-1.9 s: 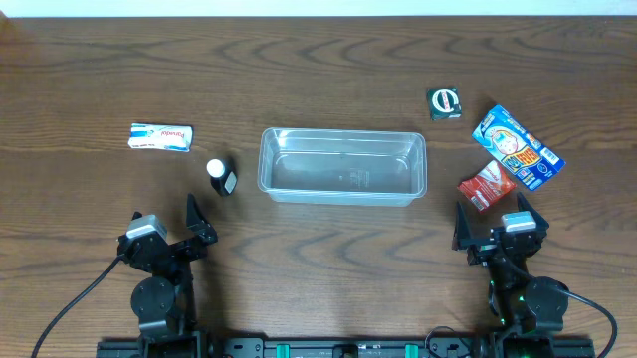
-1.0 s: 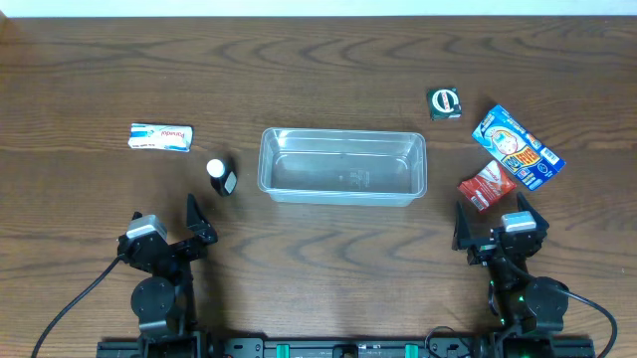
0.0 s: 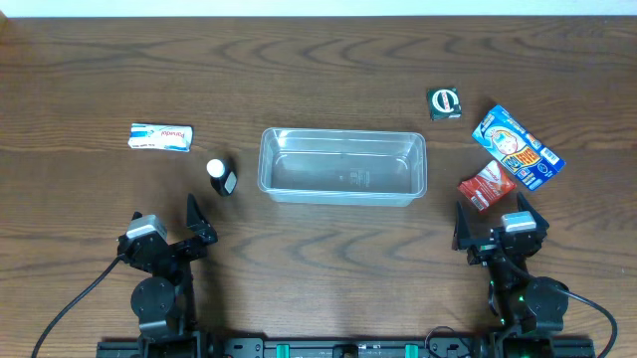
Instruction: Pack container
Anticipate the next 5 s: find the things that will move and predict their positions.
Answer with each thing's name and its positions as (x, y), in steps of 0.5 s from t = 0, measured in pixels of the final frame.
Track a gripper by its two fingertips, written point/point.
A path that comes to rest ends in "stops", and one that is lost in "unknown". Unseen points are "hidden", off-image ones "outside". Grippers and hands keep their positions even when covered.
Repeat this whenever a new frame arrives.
blue printed box: (519, 147) (519, 147) (519, 147) (519, 147) (519, 147) (519, 147) (519, 147) (522, 146) (531, 131) (462, 127) (381, 126)
robot's right gripper: (461, 202)/(516, 195) (461, 202)/(516, 195) (461, 202)/(516, 195) (461, 194)/(518, 183) (478, 102)/(534, 95) (496, 110)/(550, 107) (497, 140)/(543, 133) (522, 146)/(532, 145) (533, 138)/(533, 138) (467, 73)/(467, 73) (382, 125)/(382, 125)

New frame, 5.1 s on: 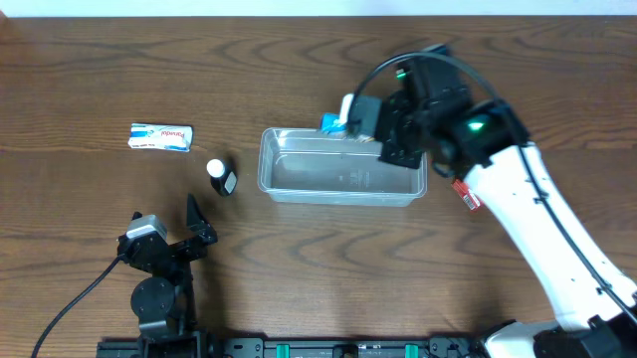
blue printed box: (370, 126) (368, 139) (366, 152) (364, 162) (363, 163) (363, 164) (363, 173) stops
robot's right gripper: (376, 130)/(376, 130) (372, 146)/(372, 146) (371, 154)/(371, 154) (367, 158)/(367, 158) (367, 157)/(367, 157) (368, 163)/(368, 163) (365, 189)/(369, 167) (359, 179)/(365, 148) (354, 169)/(360, 141) (313, 198)/(324, 158) (324, 147)/(354, 126)

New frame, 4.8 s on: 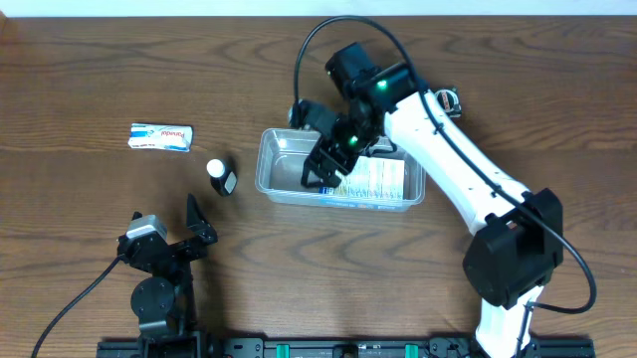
red medicine box: hidden hidden (481, 186) (481, 186) (482, 186) (483, 183) (480, 170) (476, 109) (386, 121) (319, 138) (300, 157)
robot's right gripper: (305, 183)/(322, 155) (383, 86)/(431, 70) (467, 116)/(518, 130) (462, 174)/(497, 203) (471, 173)/(499, 203) (476, 174)/(497, 193) (468, 166)/(491, 177) (462, 105)/(486, 114) (358, 106)/(380, 105) (294, 137)/(317, 137) (290, 156)/(311, 158)

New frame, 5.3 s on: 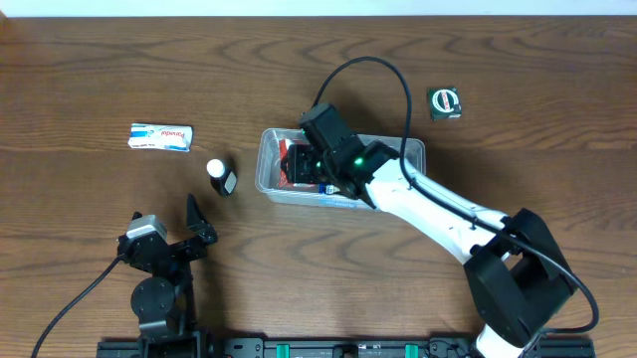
red medicine box: (298, 163) (298, 168) (299, 174) stops
robot's right gripper: (285, 164)/(307, 166) (282, 170)/(305, 171) (286, 177)/(309, 178) (291, 181)/(314, 182) (292, 176)/(317, 178) (289, 175)/(319, 177) (287, 172)/(317, 174) (282, 162)/(316, 157) (369, 88)/(420, 90) (450, 74)/(497, 81) (440, 91)/(486, 89)

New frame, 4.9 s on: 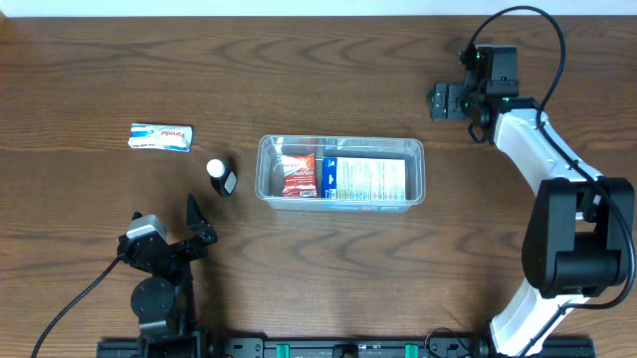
small green box with white ring: (444, 102) (444, 102) (444, 102) (444, 102) (448, 86) (381, 97) (308, 151) (297, 162) (296, 167) (297, 171) (297, 176)
robot's right gripper: (440, 95)/(485, 95) (433, 99)/(476, 95) (426, 110)/(466, 102) (433, 108)/(457, 103) (436, 89)/(463, 87) (363, 103)/(384, 104) (299, 169)/(322, 163) (291, 184)/(317, 176) (291, 178)/(316, 172) (292, 177)/(317, 171) (288, 181)/(313, 175)

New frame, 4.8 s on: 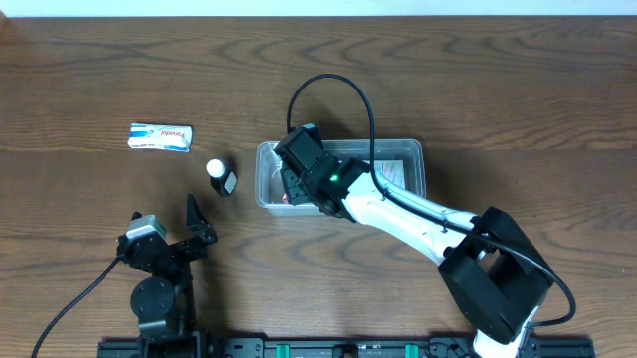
robot's left gripper: (140, 212)/(190, 197) (140, 212)/(190, 197) (140, 212)/(190, 197) (140, 212)/(190, 197) (140, 212)/(190, 197) (140, 212)/(190, 197) (163, 204)/(213, 199) (175, 171)/(226, 169) (190, 154)/(234, 148) (180, 131)/(224, 125) (125, 108)/(162, 78)
robot's right gripper: (289, 180)/(314, 174) (287, 182)/(313, 175) (285, 183)/(316, 175) (283, 175)/(315, 166) (397, 81)/(453, 90) (505, 109)/(547, 140) (508, 117)/(548, 149) stops

